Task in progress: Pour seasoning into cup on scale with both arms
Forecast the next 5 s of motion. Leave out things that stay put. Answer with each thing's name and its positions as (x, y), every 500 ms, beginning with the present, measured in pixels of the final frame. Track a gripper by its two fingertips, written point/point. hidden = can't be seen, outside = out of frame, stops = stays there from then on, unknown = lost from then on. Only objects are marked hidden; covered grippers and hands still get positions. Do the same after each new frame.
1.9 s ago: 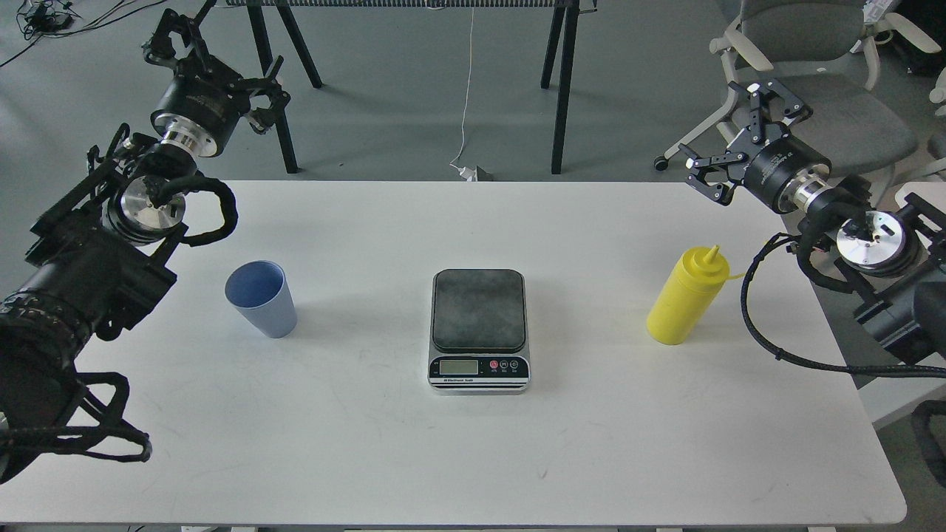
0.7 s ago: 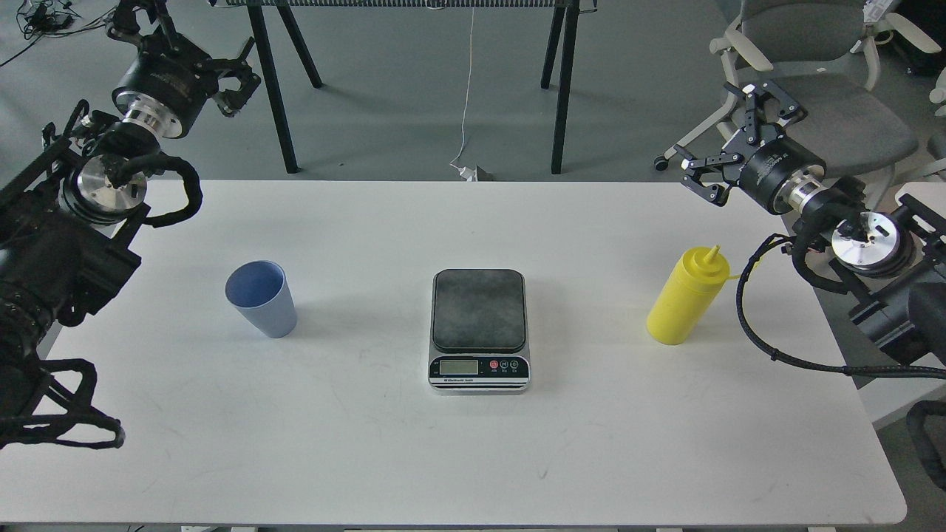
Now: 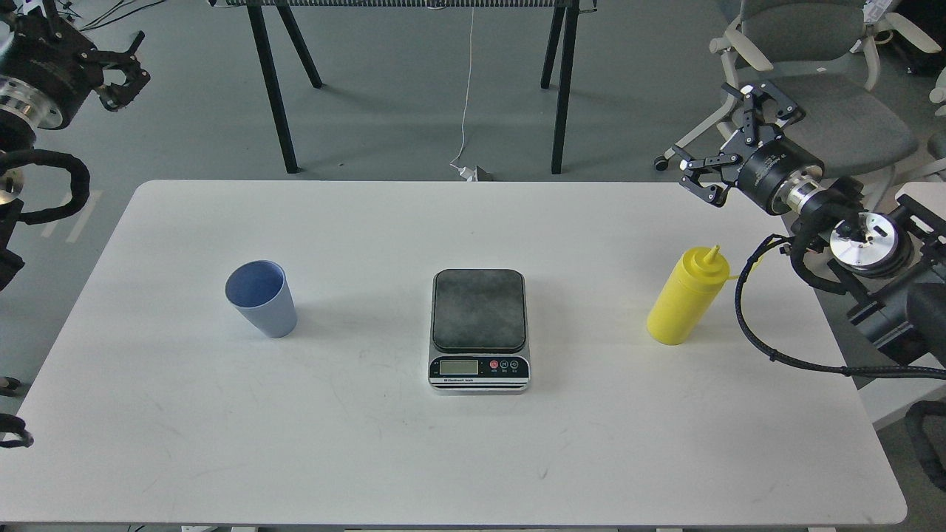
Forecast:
robot's left gripper: outside/(133, 31) outside/(88, 23) outside/(153, 28) outside/(210, 52) (177, 9)/(213, 77) (214, 11)/(220, 75) (301, 75)/(265, 105) (328, 97)/(285, 108) (332, 71)/(294, 92) (326, 73)/(299, 108) (343, 214)/(300, 199)

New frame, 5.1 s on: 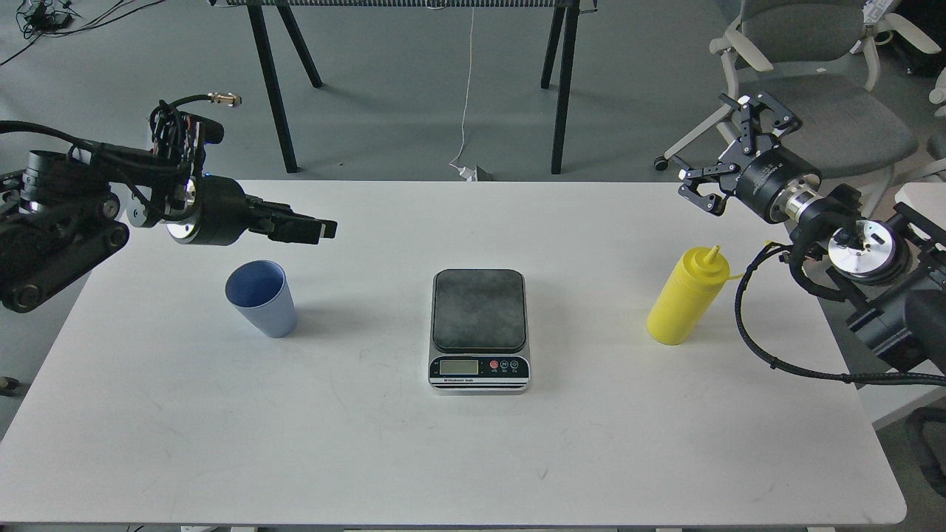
robot's left gripper: (335, 234)/(292, 216) (291, 254)/(248, 227) (270, 279)/(226, 249) (271, 273)/(226, 245) (265, 275)/(221, 248) (252, 290)/(210, 261) (257, 288)/(219, 261) (256, 291)/(221, 267) (268, 281)/(236, 259) (265, 282)/(237, 264) (254, 288)/(234, 274)
robot's right gripper: (725, 98)/(679, 152) (724, 102)/(679, 156) (724, 99)/(679, 153) (728, 37)/(678, 98) (733, 18)/(682, 81) (732, 26)/(681, 88) (733, 32)/(683, 93) (736, 36)/(686, 97) (736, 41)/(686, 101) (734, 45)/(684, 105) (733, 49)/(684, 109)

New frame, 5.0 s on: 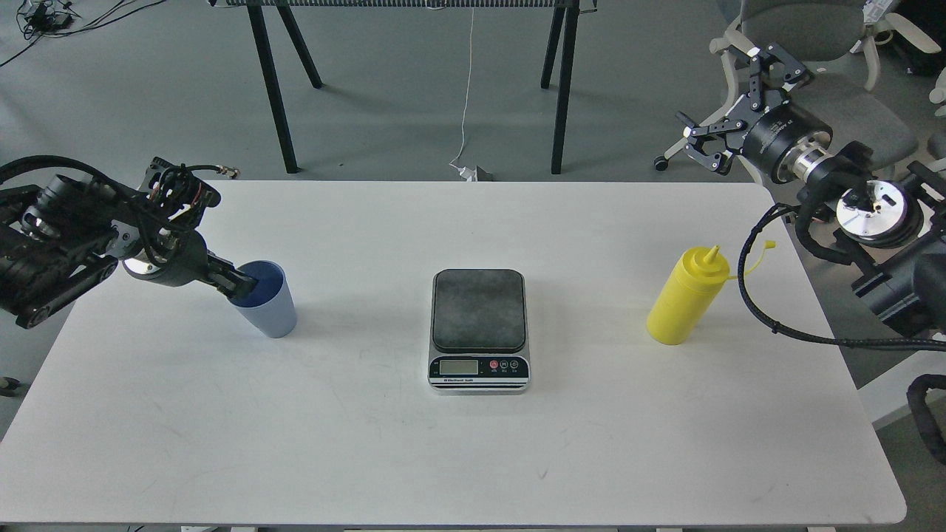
blue plastic cup: (262, 299) (262, 299) (258, 299) (257, 294) (256, 295) (255, 280) (272, 272) (336, 260) (397, 259) (437, 267) (463, 277)
robot's left gripper: (255, 288)/(234, 273) (247, 284)/(241, 280) (239, 284)/(237, 283) (242, 278)/(241, 277) (241, 280)/(239, 278) (238, 266)/(237, 264) (258, 254)/(256, 253) (323, 242)/(322, 241) (390, 239)/(389, 237) (430, 247)/(429, 245) (455, 256)/(454, 254)
robot's right gripper: (733, 49)/(684, 109) (733, 56)/(684, 115) (736, 60)/(687, 119) (734, 37)/(683, 97) (734, 34)/(683, 95) (734, 37)/(684, 97) (724, 23)/(673, 83) (718, 16)/(668, 77) (712, 21)/(664, 82) (717, 21)/(668, 82) (719, 18)/(670, 80)

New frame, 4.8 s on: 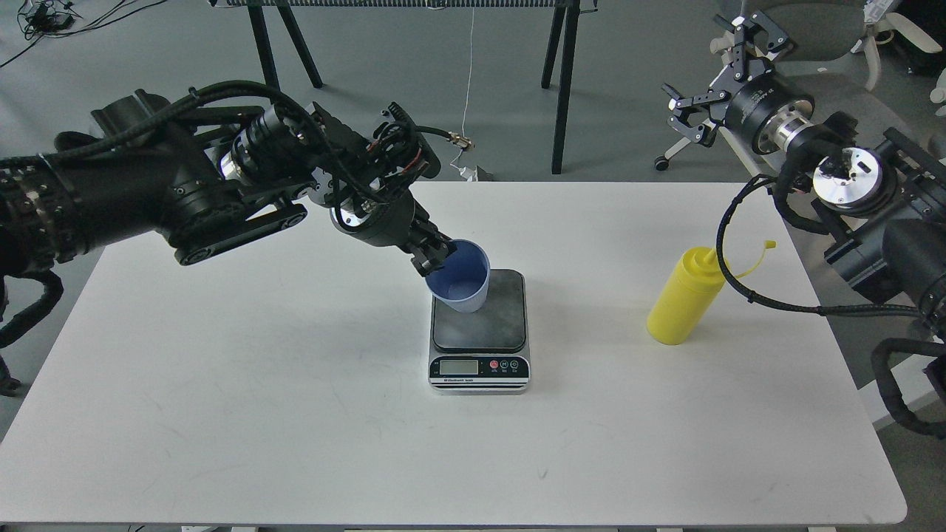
blue plastic cup: (458, 275) (473, 280) (476, 286) (475, 289) (477, 290) (477, 286) (472, 283) stops
robot's left gripper: (447, 254)/(446, 252) (471, 262)/(470, 260) (473, 268)/(472, 266) (469, 271)/(467, 267) (469, 273)/(465, 264) (469, 276)/(458, 254) (469, 276)/(448, 241) (473, 272)/(449, 234) (488, 230)/(460, 192) (422, 53)/(377, 54) outside/(237, 24)
robot's right gripper: (719, 19)/(670, 80) (717, 23)/(668, 84) (716, 26)/(667, 86) (716, 28)/(667, 88) (718, 28)/(670, 88) (718, 31)/(669, 91) (714, 37)/(667, 96) (713, 37)/(666, 96) (713, 36)/(666, 95) (712, 31)/(664, 91) (699, 23)/(657, 87)

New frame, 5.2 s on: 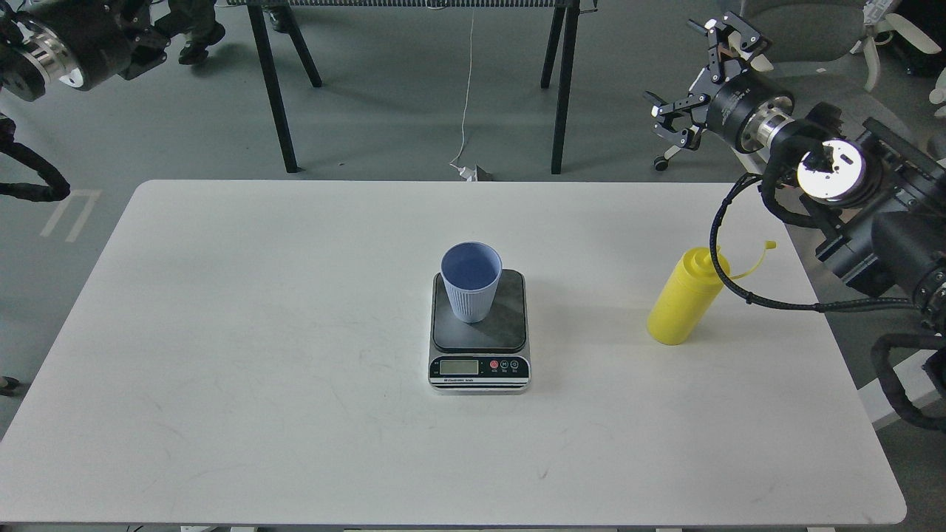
robot's left gripper: outside/(192, 17) outside/(152, 5) outside/(180, 42) (202, 7)/(204, 67) (204, 15)/(206, 74) (205, 18)/(206, 77) (204, 27)/(205, 84) (205, 31)/(206, 89) stops
robot's right gripper: (693, 24)/(651, 88) outside/(708, 50) outside outside/(907, 193) (891, 276)/(822, 304) (803, 312)/(746, 345) (780, 320)/(726, 356) (766, 305)/(713, 343) (745, 284)/(692, 320) (742, 279)/(688, 314) (721, 272)/(669, 307)

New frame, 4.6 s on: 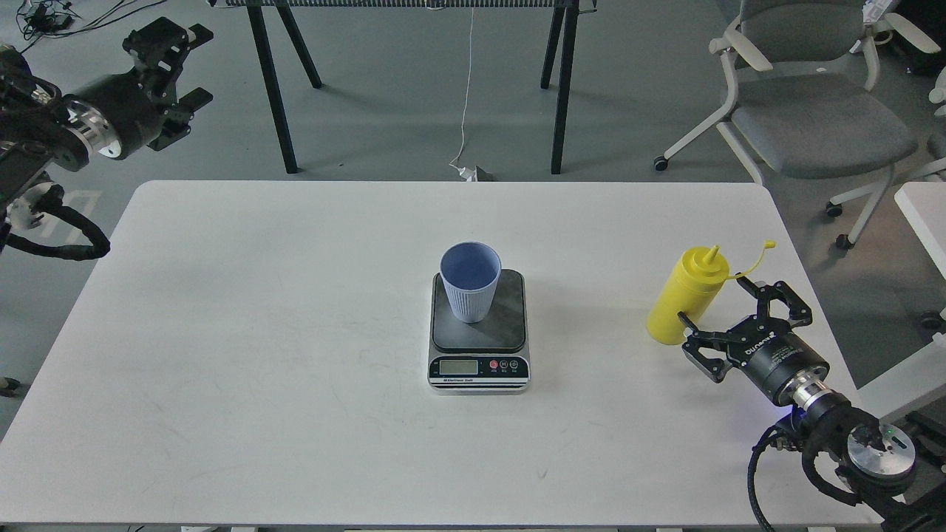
yellow squeeze bottle: (687, 296) (687, 294) (686, 293) (684, 291) (680, 286) (676, 285) (672, 284) (668, 284) (661, 253) (653, 215) (643, 176)
robot's left gripper: (208, 35)/(207, 92) (207, 35)/(206, 91) (208, 38)/(207, 94) (209, 43)/(208, 99) (209, 47)/(208, 103) (208, 53)/(207, 108) (209, 56)/(207, 111) (210, 57)/(208, 111) (212, 57)/(210, 111) stops
robot's right gripper: (739, 275)/(685, 310) (720, 273)/(668, 307) (716, 271)/(664, 305) (713, 271)/(668, 302) (702, 272)/(663, 299) (692, 276)/(662, 297) (687, 278)/(664, 294) (682, 279)/(661, 294) (678, 269)/(657, 285) (678, 242)/(657, 259) (659, 169)/(642, 193)

